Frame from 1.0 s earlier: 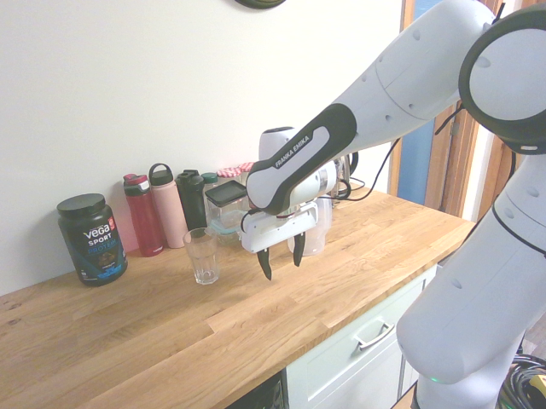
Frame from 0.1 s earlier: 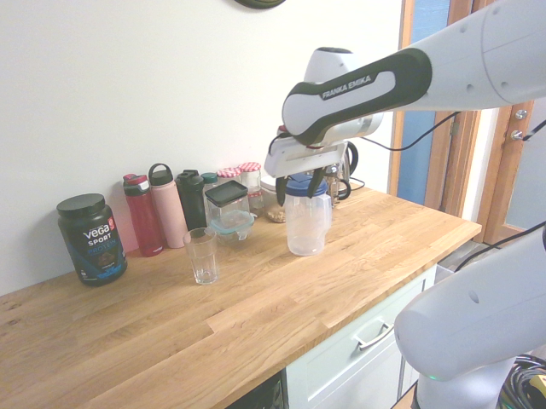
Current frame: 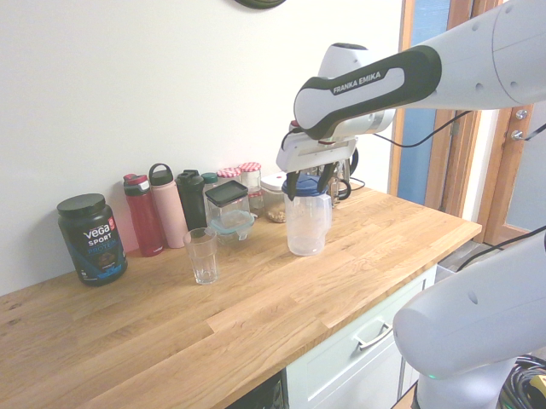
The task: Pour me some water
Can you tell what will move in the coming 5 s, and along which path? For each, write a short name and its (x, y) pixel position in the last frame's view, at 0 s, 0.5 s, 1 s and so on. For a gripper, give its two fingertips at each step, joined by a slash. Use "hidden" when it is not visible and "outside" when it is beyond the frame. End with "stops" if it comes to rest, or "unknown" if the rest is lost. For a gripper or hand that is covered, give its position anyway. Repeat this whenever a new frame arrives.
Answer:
clear pitcher with blue lid: (306, 215) (306, 215) (306, 215) (306, 215) (306, 215) (302, 205) (296, 190) (265, 192) (247, 204) (247, 209) (247, 213)
robot gripper with black fingers: (291, 200)/(319, 192) (317, 194)/(342, 188) (309, 212)/(333, 204) (310, 213)/(332, 205) (314, 212)/(330, 206) (315, 200)/(325, 195) (311, 180)/(320, 176) (281, 176)/(287, 171) (259, 182)/(263, 178) (252, 185)/(255, 181) (247, 190)/(251, 185)

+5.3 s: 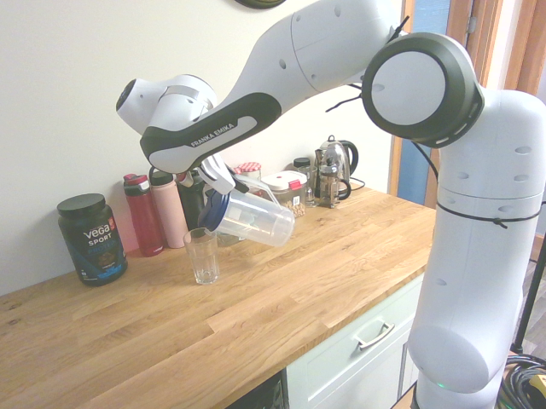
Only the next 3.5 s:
clear pitcher with blue lid: (247, 215) (251, 207) (257, 202) (280, 206) (300, 210) (306, 211) (312, 213) (317, 214)
robot gripper with black fingers: (244, 193)/(247, 188) (255, 184)/(259, 180) (269, 178)/(272, 174) (294, 189)/(300, 185) (317, 199)/(324, 196) (321, 204)/(328, 200) (326, 209)/(333, 204) (329, 213)/(336, 208)

